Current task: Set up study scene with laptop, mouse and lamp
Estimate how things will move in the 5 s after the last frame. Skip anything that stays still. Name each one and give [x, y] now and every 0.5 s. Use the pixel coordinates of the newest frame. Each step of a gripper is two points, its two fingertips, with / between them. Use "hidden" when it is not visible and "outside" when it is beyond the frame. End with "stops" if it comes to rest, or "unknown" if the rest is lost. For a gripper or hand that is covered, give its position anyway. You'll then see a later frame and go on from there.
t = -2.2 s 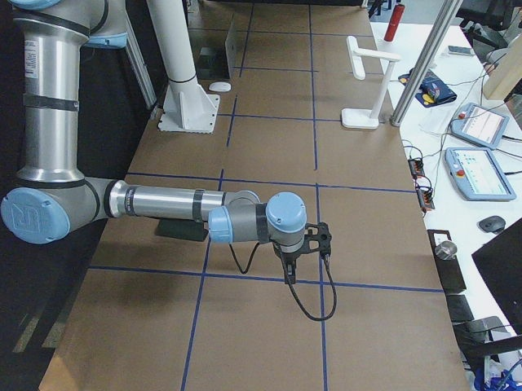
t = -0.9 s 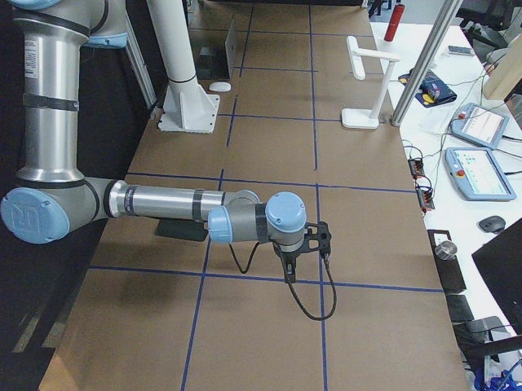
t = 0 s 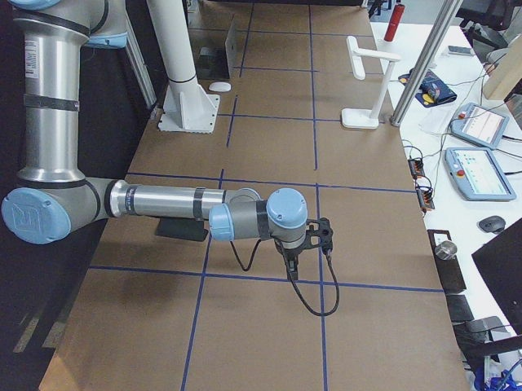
robot's left gripper: outside outside outside [252, 3]/[264, 9] [242, 10]/[257, 15] [230, 14]/[246, 18] [219, 16]/[235, 21] [219, 20]/[234, 24] [221, 27]/[236, 31] [221, 30]/[234, 32] [230, 28]/[231, 29]

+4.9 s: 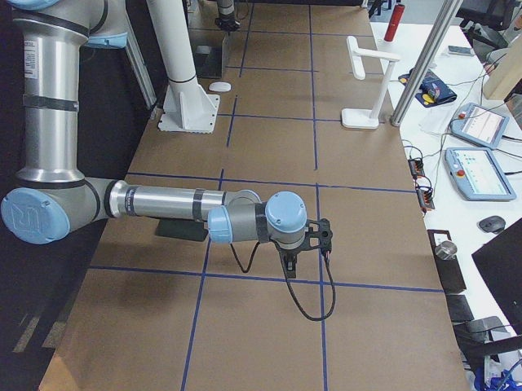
grey open laptop: [214, 55] [234, 56] [253, 58] [270, 63] [281, 80] [292, 97] [296, 107] [297, 113] stops
robot's left gripper: [229, 29]/[230, 30] [243, 20]/[244, 20] [266, 18]/[267, 18] [286, 28]/[287, 28] [300, 41]/[301, 41] [313, 61]/[314, 61] [318, 78]/[319, 78] [316, 82]/[318, 82] [308, 79]/[325, 78] [298, 65]/[317, 65] [277, 47]/[293, 52]
robot's right gripper: [291, 240]/[291, 269] [290, 240]/[291, 270] [291, 240]/[291, 270] [292, 240]/[292, 270] [292, 241]/[292, 271] [292, 242]/[292, 272] [292, 243]/[292, 272] [292, 243]/[292, 272] [292, 242]/[292, 272] [297, 238]/[298, 267] [295, 218]/[293, 246]

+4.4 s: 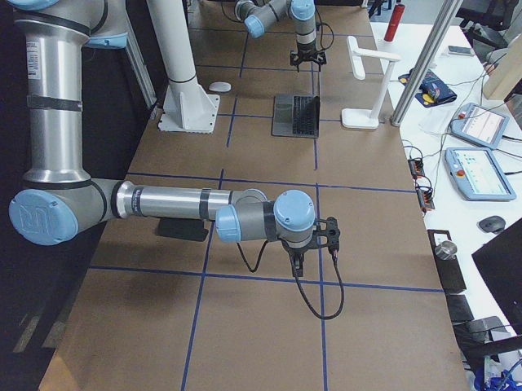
robot's left gripper: [300, 68]/[320, 68] [282, 49]/[298, 53] [262, 48]/[272, 57] [253, 49]/[259, 59] [246, 51]/[248, 61] [244, 52]/[246, 62] [244, 52]/[246, 61] [244, 51]/[246, 61] [244, 50]/[246, 60] stops
robot's right gripper: [297, 238]/[298, 268] [297, 223]/[295, 252] [278, 192]/[275, 218] [252, 189]/[248, 211] [233, 197]/[228, 219] [215, 210]/[209, 231] [206, 214]/[198, 235] [199, 217]/[192, 237] [194, 225]/[186, 245] [190, 231]/[183, 251] [190, 229]/[184, 248]

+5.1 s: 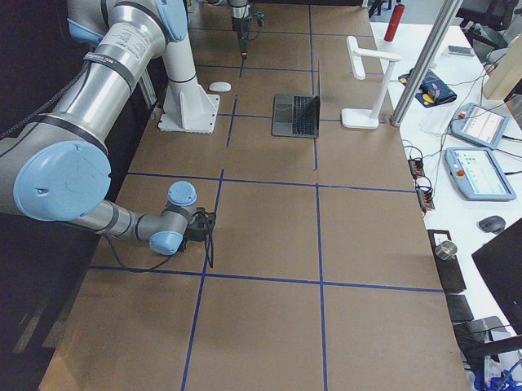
black mouse pad: [183, 224] [183, 223] [183, 222] [186, 218] [196, 206] [206, 193] [229, 174] [254, 153] [272, 146] [284, 143] [292, 144]
robot's right gripper: [190, 228]/[184, 247] [190, 226]/[185, 243] [189, 230]/[186, 239] [188, 230]/[188, 231] [192, 218]/[192, 218] [212, 197]/[212, 198] [241, 171]/[241, 171] [260, 151]/[260, 152] [278, 140]/[278, 140] [292, 140]/[292, 140] [298, 140]/[298, 141]

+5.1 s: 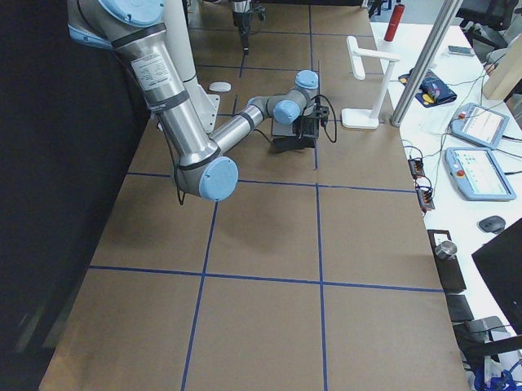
black mouse pad: [294, 144] [294, 152] stops
white computer mouse: [219, 86] [219, 86] [219, 86] [219, 86] [219, 86] [219, 86] [219, 86] [219, 86] [220, 85] [225, 79] [234, 80]
robot's left gripper: [245, 42]/[247, 51] [244, 43]/[246, 52] [236, 50]/[237, 60] [230, 61]/[230, 72] [228, 74]/[228, 84] [223, 75]/[223, 85] [219, 76]/[218, 87] [218, 77]/[217, 87] [218, 80]/[217, 87] [222, 77]/[221, 84] [228, 68]/[228, 75]
robot's right gripper: [298, 140]/[298, 141] [301, 136]/[300, 145] [309, 131]/[306, 147] [307, 128]/[306, 144] [309, 130]/[309, 147] [309, 130]/[309, 147] [310, 130]/[310, 147] [310, 130]/[310, 147] [309, 132]/[309, 149] [307, 133]/[307, 150] [299, 140]/[300, 158]

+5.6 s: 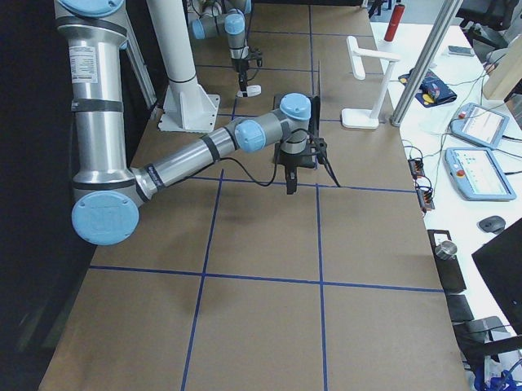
white computer mouse: [249, 91] [265, 109] [280, 125] [291, 135] [294, 141] [295, 146] [294, 150] stops
robot's left gripper: [246, 87]/[246, 93] [261, 108]/[260, 116] [277, 123]/[277, 132] [288, 132]/[287, 140] [291, 136]/[291, 145] [292, 138]/[292, 148] [294, 134]/[294, 147] [296, 124]/[296, 135] [294, 89]/[293, 99] [285, 48]/[282, 59] [286, 21]/[281, 31]
robot's right gripper: [287, 173]/[290, 193] [272, 205]/[275, 229] [266, 222]/[269, 247] [265, 224]/[268, 250] [266, 224]/[269, 250] [266, 224]/[269, 250] [267, 224]/[270, 249] [270, 226]/[273, 252] [278, 241]/[283, 267] [284, 247]/[288, 275] [285, 249]/[289, 276]

